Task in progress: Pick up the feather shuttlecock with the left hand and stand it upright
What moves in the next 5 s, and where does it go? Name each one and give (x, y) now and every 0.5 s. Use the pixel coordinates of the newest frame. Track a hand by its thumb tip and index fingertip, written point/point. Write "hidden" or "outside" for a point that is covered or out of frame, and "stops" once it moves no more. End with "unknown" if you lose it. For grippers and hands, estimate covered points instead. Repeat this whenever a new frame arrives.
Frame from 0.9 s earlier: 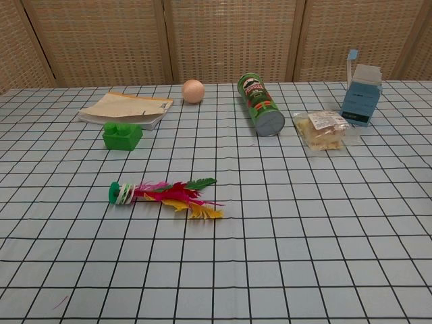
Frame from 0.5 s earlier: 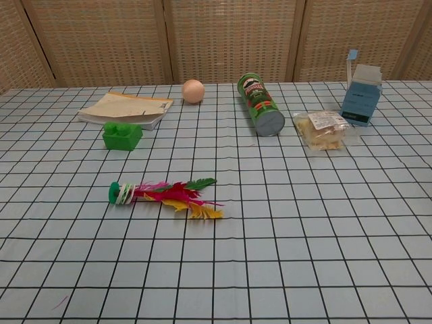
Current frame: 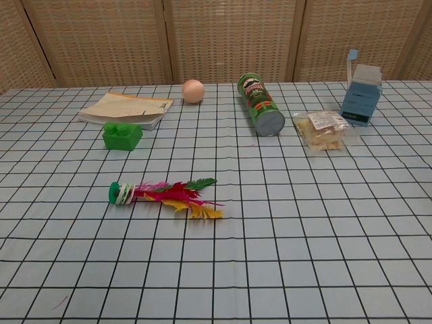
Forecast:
colorful feather shuttlecock: (165, 196) (165, 196) (165, 196) (165, 196) (165, 196) (165, 196) (165, 196) (166, 197) (167, 196) (166, 186) (155, 155)
left robot hand: outside outside (76, 159)/(103, 126) (138, 183)/(159, 156) (174, 194)/(188, 181) (187, 206)/(202, 192) (195, 211)/(206, 199) (196, 209)/(202, 202) (199, 204)/(201, 199) (192, 182)/(196, 175) (155, 131)/(162, 120)

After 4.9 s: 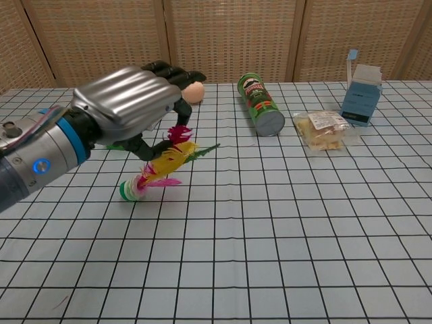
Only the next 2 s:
colorful feather shuttlecock: (162, 165) (136, 126) (112, 137) (89, 146) (71, 154)
left robot hand: (171, 142)/(178, 132) (110, 101)/(119, 86) (90, 110)/(93, 94) (75, 126)/(88, 103) (62, 138)/(84, 110)

